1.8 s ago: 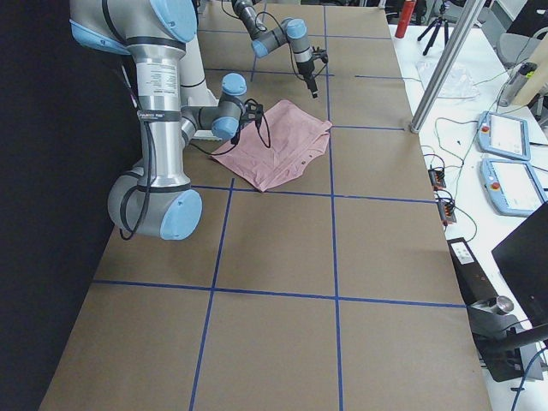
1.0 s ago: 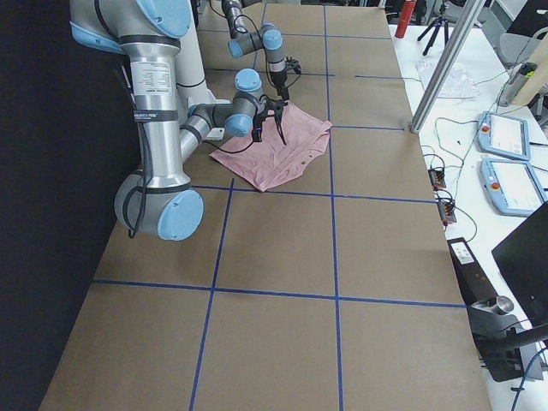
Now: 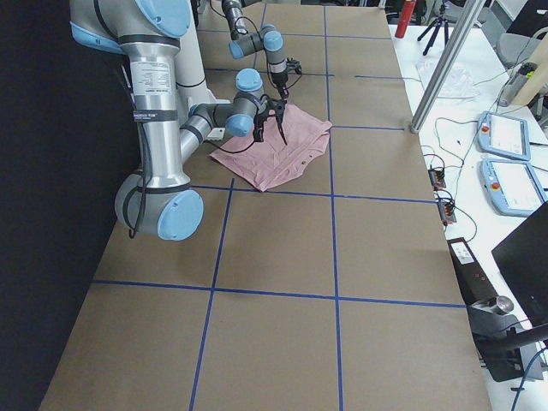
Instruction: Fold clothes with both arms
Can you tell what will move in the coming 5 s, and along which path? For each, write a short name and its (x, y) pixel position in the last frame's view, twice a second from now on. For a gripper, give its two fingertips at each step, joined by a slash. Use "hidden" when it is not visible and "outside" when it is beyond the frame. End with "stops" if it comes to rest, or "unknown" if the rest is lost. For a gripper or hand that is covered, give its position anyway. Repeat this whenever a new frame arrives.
pink shirt: (275, 144) (285, 139) (294, 134) (303, 130) (308, 128) (313, 126) stops
robot's left gripper: (284, 104)/(284, 105) (292, 100)/(292, 100) (315, 96)/(316, 96) (344, 96)/(344, 97) (356, 98)/(358, 100) (353, 92)/(358, 100) (334, 79)/(339, 87) (305, 81)/(312, 88) (278, 91)/(287, 98) (263, 95)/(272, 104) (256, 98)/(265, 106)
robot's right gripper: (264, 122)/(261, 141) (266, 122)/(263, 141) (267, 123)/(264, 142) (269, 123)/(265, 142) (270, 123)/(267, 142) (275, 123)/(271, 142) (280, 126)/(276, 145) stops

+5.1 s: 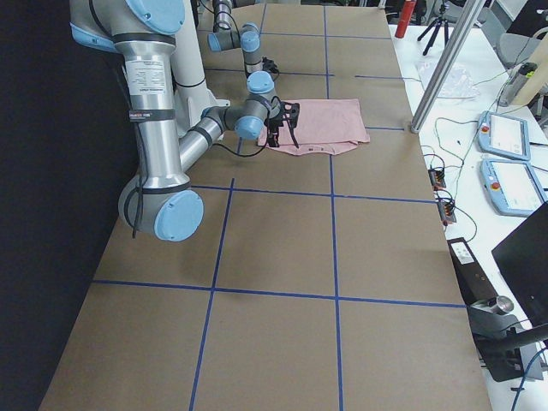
robot's right gripper: (281, 127)/(277, 146) (282, 127)/(278, 146) (282, 127)/(278, 146) (282, 127)/(278, 146) (281, 128)/(277, 147) (277, 126)/(270, 142) (272, 126)/(262, 140) (274, 133)/(264, 145) (275, 134)/(266, 147) stops

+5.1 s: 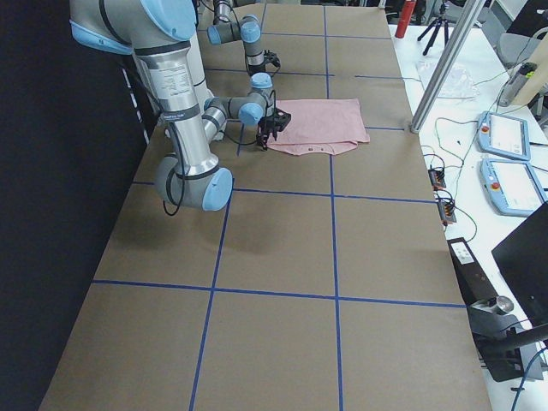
pink shirt: (313, 126) (313, 126) (313, 126) (307, 126) (301, 126) (295, 126) (298, 127) (303, 128) (310, 128) (317, 128) (321, 129)
robot's left gripper: (262, 98)/(262, 99) (262, 98)/(262, 99) (262, 99)/(262, 99) (261, 98)/(261, 98) (254, 96)/(255, 96) (243, 86)/(243, 86) (258, 83)/(258, 83) (279, 90)/(279, 90) (290, 90)/(290, 90) (324, 94)/(324, 94) (341, 87)/(347, 91)
robot's right gripper: (274, 138)/(265, 150) (272, 142)/(268, 147) (270, 143)/(269, 143) (270, 136)/(269, 137) (262, 132)/(261, 133) (249, 127)/(249, 127) (260, 124)/(260, 124) (276, 128)/(275, 129) (289, 132)/(289, 132) (328, 136)/(328, 137) (364, 136)/(356, 148)

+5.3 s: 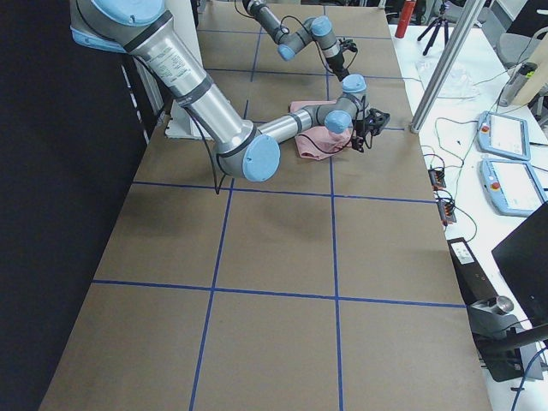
robot's left gripper: (344, 80)/(351, 87) (354, 49)/(358, 57) (353, 13)/(352, 23) outside/(336, 5) outside/(323, 8) outside/(318, 8) outside outside stops
robot's right gripper: (378, 139)/(368, 155) (388, 178)/(386, 198) (376, 231)/(383, 255) (347, 245)/(352, 275) (329, 252)/(332, 282) (328, 250)/(331, 280) (327, 250)/(330, 280) (324, 253)/(325, 283) (310, 266)/(310, 296) (305, 271)/(305, 301) (306, 270)/(305, 301)

